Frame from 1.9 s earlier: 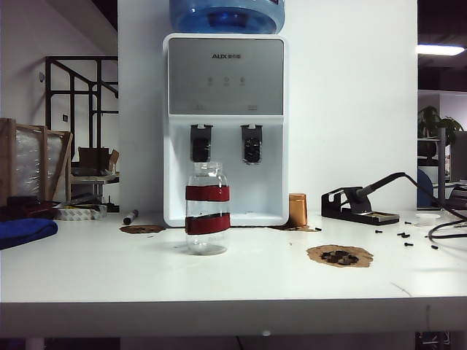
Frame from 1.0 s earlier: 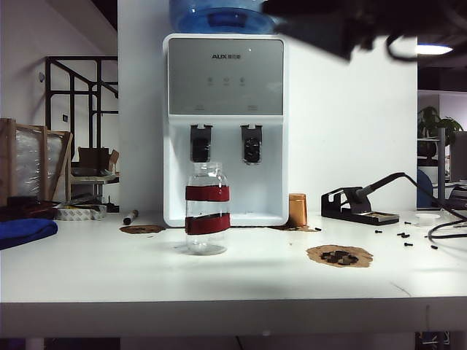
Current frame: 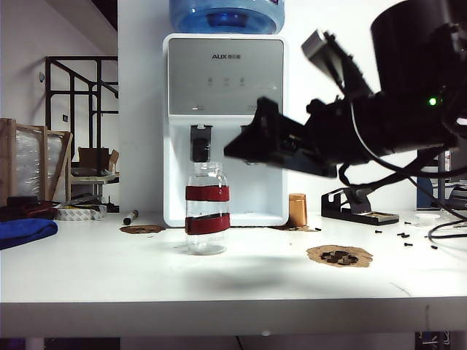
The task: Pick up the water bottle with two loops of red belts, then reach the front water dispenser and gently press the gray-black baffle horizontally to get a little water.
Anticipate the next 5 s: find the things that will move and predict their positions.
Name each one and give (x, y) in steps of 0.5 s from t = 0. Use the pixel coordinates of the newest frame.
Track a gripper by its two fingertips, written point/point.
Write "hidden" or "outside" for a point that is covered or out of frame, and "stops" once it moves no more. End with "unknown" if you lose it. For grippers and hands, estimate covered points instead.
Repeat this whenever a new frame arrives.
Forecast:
clear bottle with two red bands: (207, 209) (207, 209) (207, 209) (207, 209) (209, 207) (204, 207) (199, 206) (239, 187) (258, 167) (252, 170) (258, 166)
robot's right gripper: (223, 153)/(265, 163) (220, 173)/(266, 181) (202, 192)/(247, 199) (188, 196)/(232, 204) (192, 205)/(236, 211) (175, 194)/(216, 202) (173, 199)/(203, 204) (214, 190)/(246, 188) (240, 165)/(269, 163) (238, 169)/(265, 166) (240, 164)/(267, 161)

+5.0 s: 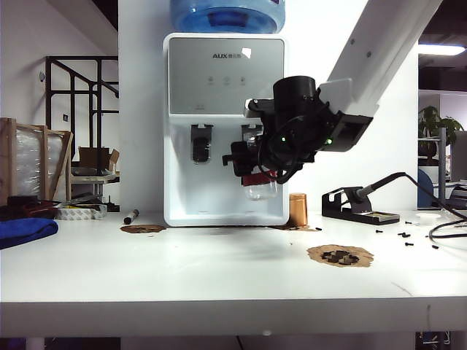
clear bottle with two red bands: (258, 166) (258, 164) (256, 165) (255, 166) (255, 165) (255, 162) (257, 161) (249, 154) (208, 179) (199, 200) (197, 207)
robot's right gripper: (240, 164)/(267, 161) (240, 165)/(266, 162) (237, 163)/(262, 161) (237, 164)/(263, 161) (238, 164)/(264, 162) (239, 161)/(264, 158) (233, 164)/(259, 162) (228, 145)/(255, 149) (178, 163)/(203, 169) (172, 200)/(202, 198) (169, 208)/(200, 206)

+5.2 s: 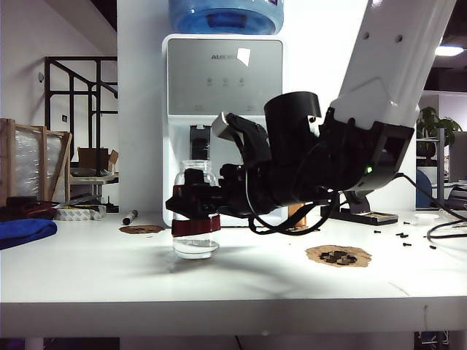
robot's right gripper: (166, 208)/(197, 208) (164, 207)/(195, 207) (159, 206)/(203, 207) (170, 209)/(215, 210) (184, 191)/(230, 195) (246, 154)/(265, 155) (353, 125)/(355, 125) (454, 55)/(456, 56) outside outside outside

